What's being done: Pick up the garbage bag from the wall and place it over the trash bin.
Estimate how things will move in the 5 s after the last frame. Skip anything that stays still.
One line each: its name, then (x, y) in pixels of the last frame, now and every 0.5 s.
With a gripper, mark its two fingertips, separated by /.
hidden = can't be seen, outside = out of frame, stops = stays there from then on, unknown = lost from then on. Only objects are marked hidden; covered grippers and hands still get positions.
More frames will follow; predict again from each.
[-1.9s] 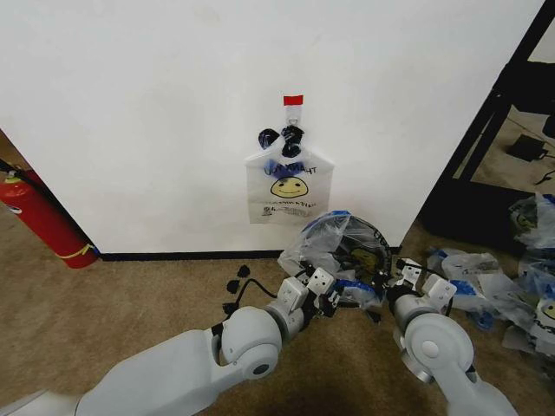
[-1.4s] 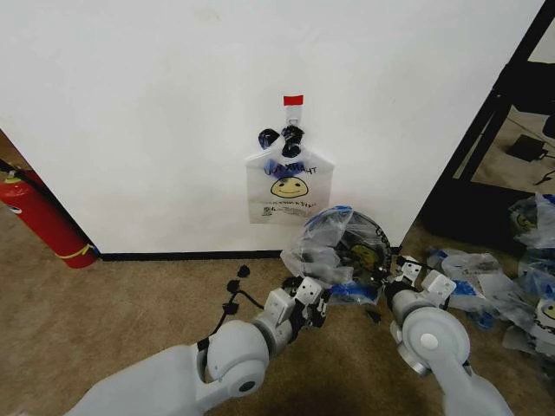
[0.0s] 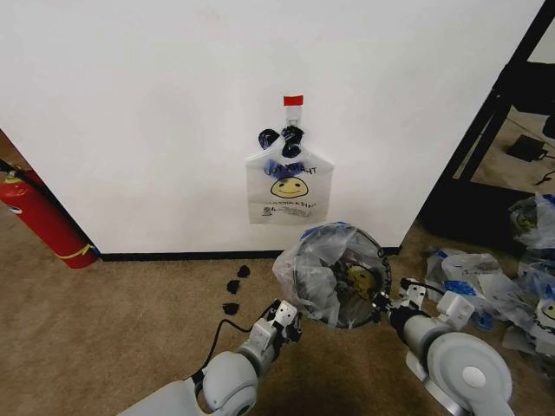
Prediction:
translucent smiley-face plastic bag: (333, 275) (336, 277) (338, 279) (340, 280) (339, 276) (337, 276) (335, 276) (331, 277) (323, 280) (316, 283) (311, 287)
red trash bin with black rim: (338, 277) (341, 279) (343, 281) (343, 281) (341, 278) (339, 278) (337, 278) (334, 279) (327, 282) (319, 285) (313, 286)
robot's left gripper: (302, 305)/(302, 305) (287, 306)/(296, 312) (265, 298)/(291, 315) (285, 266)/(319, 288) (314, 272)/(347, 294) (334, 279)/(350, 289) (349, 283)/(349, 283) (343, 281)/(343, 281) (338, 279)/(338, 279) (329, 280)/(329, 280) (322, 282)/(322, 282)
robot's right gripper: (371, 290)/(371, 290) (380, 292)/(380, 292) (381, 288)/(381, 288) (382, 288)/(382, 288) (379, 285)/(379, 285) (379, 285)/(379, 285) (381, 284)/(381, 284) (375, 280)/(374, 280) (369, 280)/(369, 280) (358, 289)/(358, 289) (347, 290)/(347, 290)

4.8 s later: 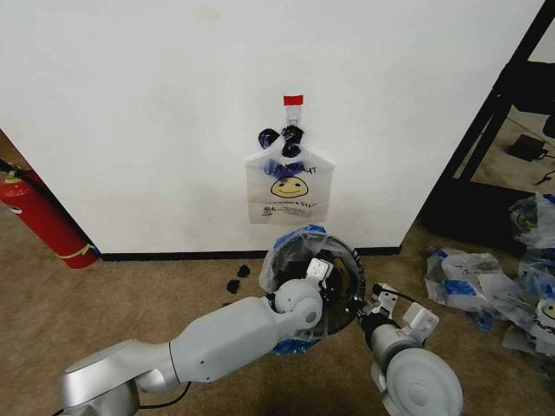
translucent smiley-face plastic bag: (312, 286) (310, 289) (314, 289) (326, 285) (336, 281) (339, 274) (343, 269) (343, 268) (338, 276) (333, 285) (332, 285)
red trash bin with black rim: (314, 285) (311, 287) (314, 287) (326, 284) (336, 279) (340, 273) (345, 269) (345, 268) (338, 276) (331, 283) (331, 283)
robot's left gripper: (324, 281)/(325, 281) (315, 281)/(315, 281) (315, 277)/(315, 277) (331, 278)/(332, 278) (295, 257)/(314, 265) (264, 256)/(298, 266) (277, 284)/(310, 294) (295, 300)/(319, 308) (302, 302)/(307, 304) (303, 309)/(303, 309) (294, 309)/(295, 309)
robot's right gripper: (350, 289)/(350, 289) (340, 292)/(339, 291) (349, 293)/(348, 293) (361, 292)/(361, 292) (371, 292)/(371, 292) (370, 288)/(369, 288) (375, 283)/(374, 283) (374, 284)/(374, 284) (370, 287)/(370, 287) (361, 302)/(361, 302) (362, 305)/(362, 305)

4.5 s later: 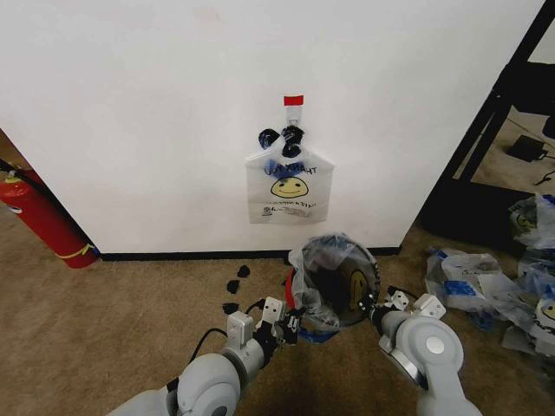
translucent smiley-face plastic bag: (333, 285) (332, 285) (330, 288) (327, 292) (323, 293) (321, 294) (320, 293) (316, 292) (311, 291) (308, 292) (304, 294)
red trash bin with black rim: (331, 283) (331, 283) (329, 286) (327, 290) (324, 290) (323, 290) (322, 290) (319, 290) (316, 291) (314, 292) (308, 293)
robot's left gripper: (303, 309)/(303, 309) (294, 309)/(295, 309) (289, 304)/(289, 304) (288, 309)/(289, 309) (288, 314)/(288, 314) (285, 313)/(286, 313) (272, 310)/(289, 318) (249, 292)/(280, 302) (232, 293)/(263, 305) (216, 285)/(249, 295) (199, 280)/(234, 288)
robot's right gripper: (361, 302)/(361, 302) (362, 305)/(362, 305) (358, 308)/(358, 308) (355, 309)/(355, 308) (352, 309)/(352, 309) (348, 309)/(348, 309) (349, 307)/(349, 307) (350, 309)/(350, 308) (344, 310)/(344, 309) (343, 307)/(343, 307) (333, 307)/(333, 307)

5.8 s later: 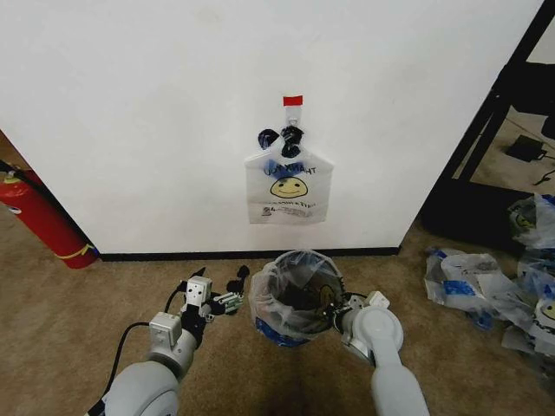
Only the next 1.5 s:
translucent smiley-face plastic bag: (296, 296) (290, 288) (285, 282) (285, 283)
red trash bin with black rim: (300, 296) (295, 291) (291, 287) (291, 287)
robot's right gripper: (327, 316)/(326, 315) (330, 316)/(319, 305) (331, 311)/(309, 289) (342, 298)/(316, 280)

